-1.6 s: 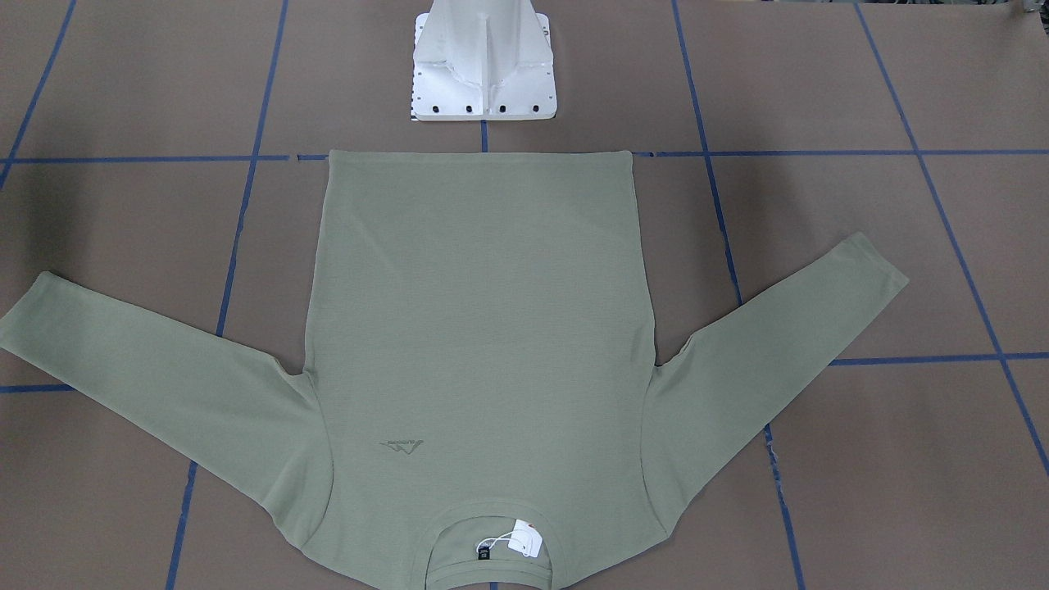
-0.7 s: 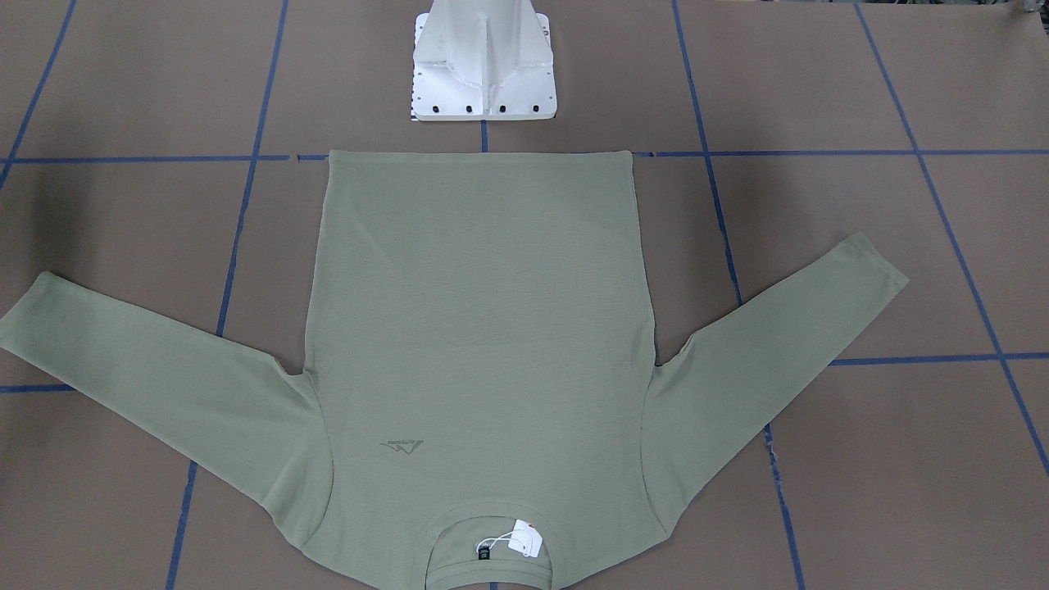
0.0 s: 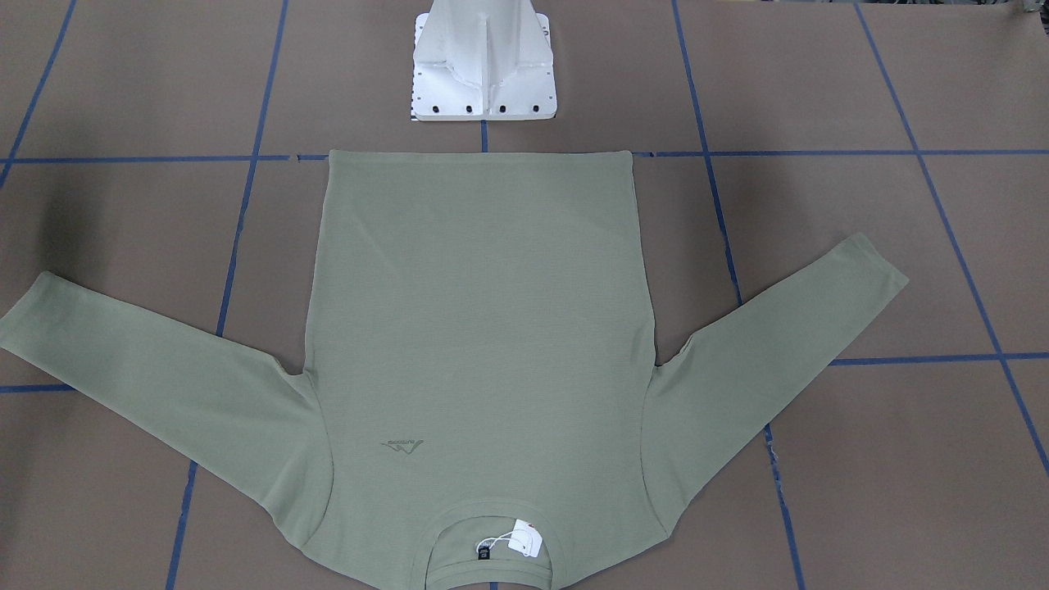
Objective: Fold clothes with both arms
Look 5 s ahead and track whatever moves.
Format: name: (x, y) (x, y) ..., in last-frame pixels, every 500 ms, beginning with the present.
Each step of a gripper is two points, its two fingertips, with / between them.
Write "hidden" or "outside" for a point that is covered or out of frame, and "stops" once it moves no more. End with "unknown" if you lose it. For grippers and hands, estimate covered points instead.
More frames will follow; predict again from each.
green long-sleeved shirt: (472, 380) (472, 380) (472, 380) (472, 380) (472, 380) (472, 380) (477, 381) (484, 382) (494, 381) (505, 380) (517, 379)
robot's right gripper: outside outside outside (14, 339)/outside (21, 338)/outside (15, 338)/outside (10, 338)/(9, 337) (52, 335)/(51, 334) (212, 352)/(211, 351) (471, 368)/(470, 368) (615, 357)/(613, 356)

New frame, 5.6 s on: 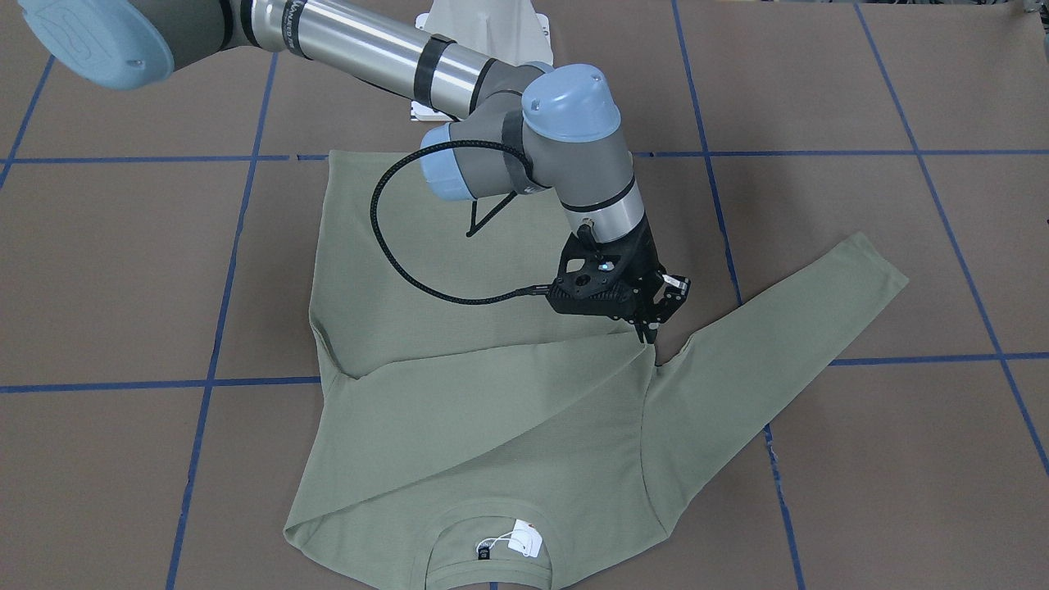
robot's left gripper: outside outside outside/(1002, 233) (996, 281)/(947, 272) (948, 286)/(903, 283) (935, 286)/(894, 283) (919, 284)/(880, 281) (913, 284)/(879, 281) (909, 284)/(881, 282) (891, 284)/(890, 284) (864, 283)/(862, 283)
robot's right gripper: (651, 340)/(650, 340) (668, 358)/(652, 357) (707, 355)/(641, 351) (580, 380)/(516, 370) (344, 383)/(294, 367) (269, 375)/(225, 357) (264, 374)/(220, 357) (267, 372)/(223, 355) (271, 369)/(227, 353) (275, 367)/(230, 352) (254, 358)/(211, 343)

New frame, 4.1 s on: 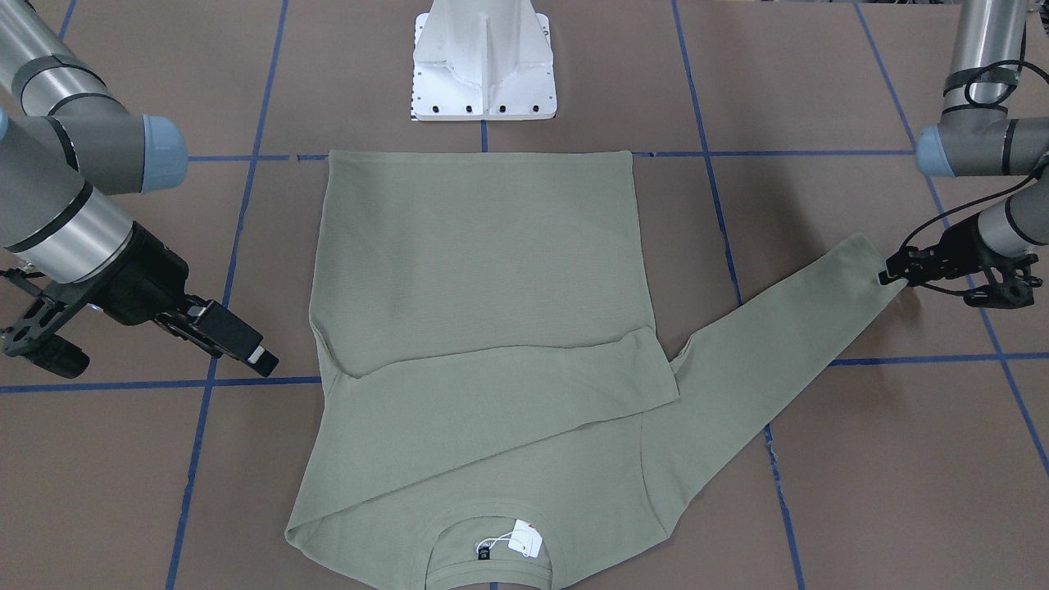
green long-sleeved shirt: (520, 379) (516, 379) (512, 380) (507, 380) (497, 379) (489, 378) stops
robot's left gripper: (908, 284)/(882, 282) (889, 284)/(887, 284) (852, 283)/(850, 282) (767, 293)/(766, 293) (631, 312)/(630, 312) (452, 361)/(450, 361) (369, 364)/(367, 364) (321, 346)/(318, 346) (322, 339)/(278, 329) (347, 295)/(279, 279) (485, 249)/(427, 230)
robot's right gripper: (272, 369)/(228, 353) (276, 366)/(231, 351) (237, 356)/(195, 339) (166, 339)/(132, 322) (106, 344)/(76, 325) (53, 347)/(25, 328) (40, 347)/(13, 327) (31, 348)/(5, 327) (29, 350)/(3, 329) (60, 348)/(30, 329) (193, 292)/(159, 275)

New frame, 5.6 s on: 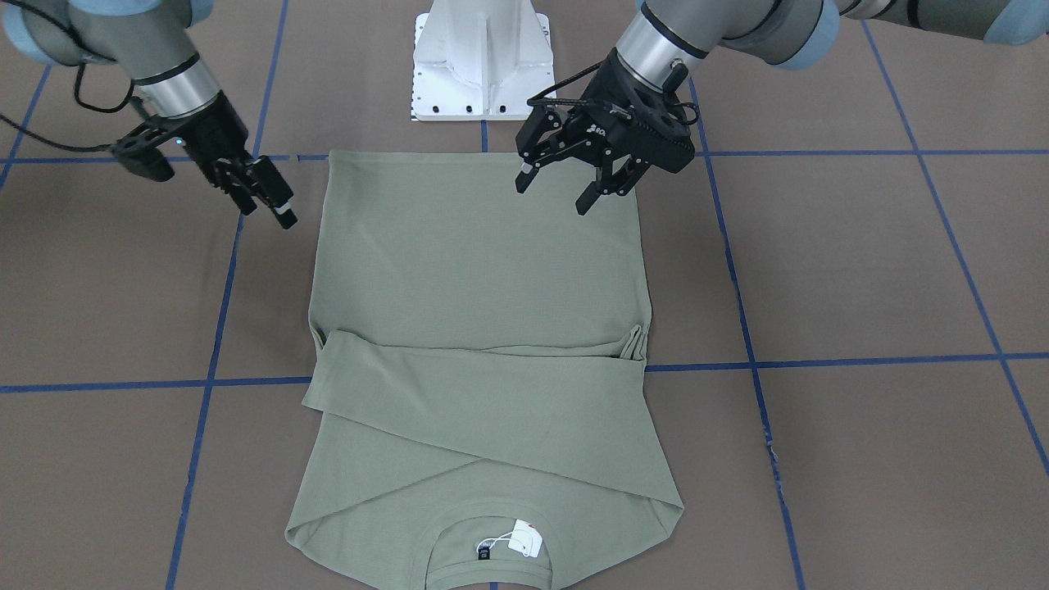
robot's left gripper: (586, 214)/(531, 194) (600, 220)/(545, 201) (603, 221)/(546, 202) (604, 222)/(548, 204) (605, 224)/(549, 207) (604, 223)/(549, 206) (608, 224)/(552, 209) (623, 216)/(578, 218) (626, 182)/(587, 193) (638, 152)/(603, 165) (637, 151)/(606, 162)
robot's right gripper: (317, 211)/(278, 199) (357, 177)/(319, 164) (361, 171)/(328, 156) (355, 168)/(324, 152) (352, 169)/(324, 154) (348, 168)/(330, 159) (342, 160)/(341, 160) (345, 153)/(343, 152) stops

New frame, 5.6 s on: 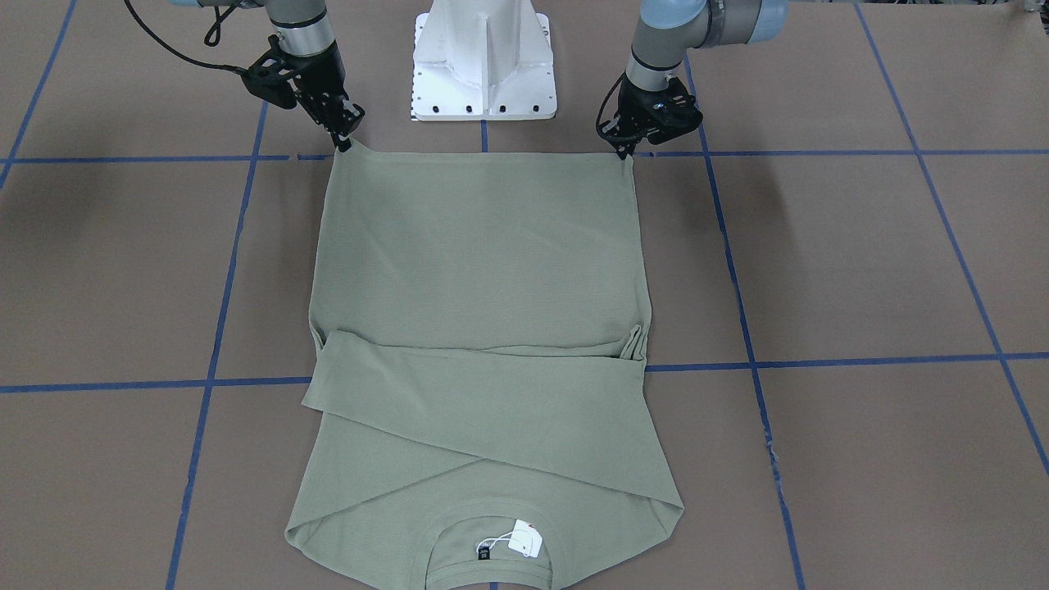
green long-sleeved shirt: (482, 375) (482, 371) (485, 344) (487, 334) (488, 347) (491, 363) (494, 380) (497, 391) stops
robot's left gripper: (625, 158)/(619, 161) (615, 146)/(614, 147) (607, 85)/(606, 85) (596, 69)/(595, 69) (606, 123)/(605, 123) (647, 232)/(646, 233) (673, 329)/(672, 329) (694, 393)/(693, 394) (693, 433)/(692, 434) stops
robot's right gripper: (345, 152)/(344, 151) (344, 150)/(343, 149) (329, 125)/(328, 124) (321, 111)/(319, 110) (301, 152)/(299, 151) (304, 250)/(303, 249) (303, 354)/(302, 354) (314, 419)/(312, 418) (313, 446)/(311, 445) (311, 456)/(309, 455) (311, 465)/(310, 464)

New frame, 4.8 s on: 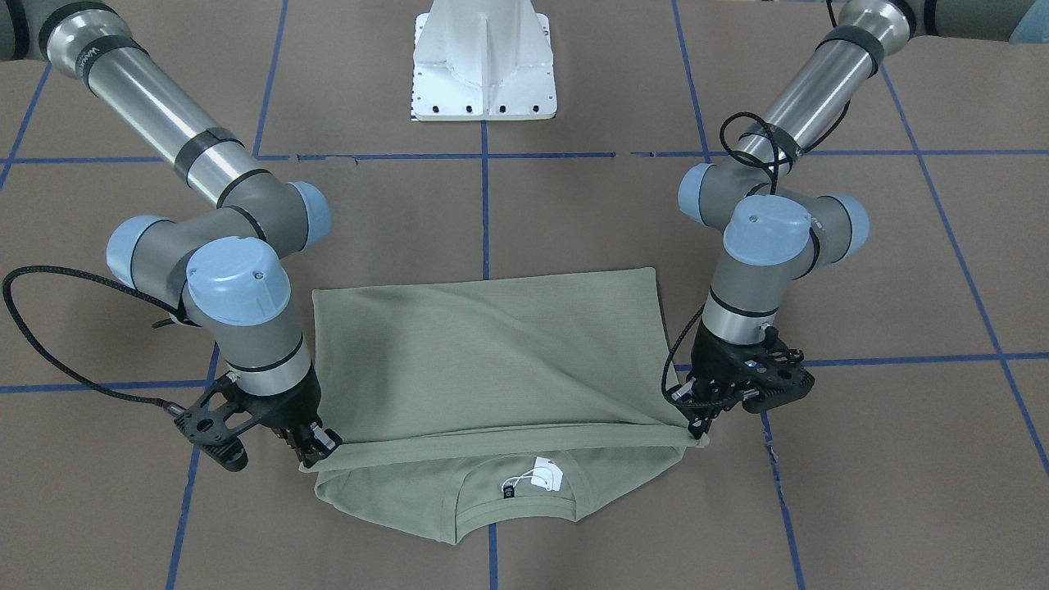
robot's left gripper: (697, 437)/(696, 437) (698, 436)/(696, 436) (700, 435)/(699, 435) (700, 434)/(699, 434) (702, 433)/(697, 435) (703, 425)/(686, 430) (696, 401)/(678, 405) stops
robot's right gripper: (311, 461)/(309, 460) (313, 470)/(312, 469) (311, 481)/(309, 480) (310, 484)/(309, 483) (314, 485)/(311, 483) (331, 490)/(305, 470) (315, 402)/(285, 381) (318, 341)/(291, 315) (331, 330)/(304, 305) (335, 323)/(310, 301) (330, 311)/(323, 305)

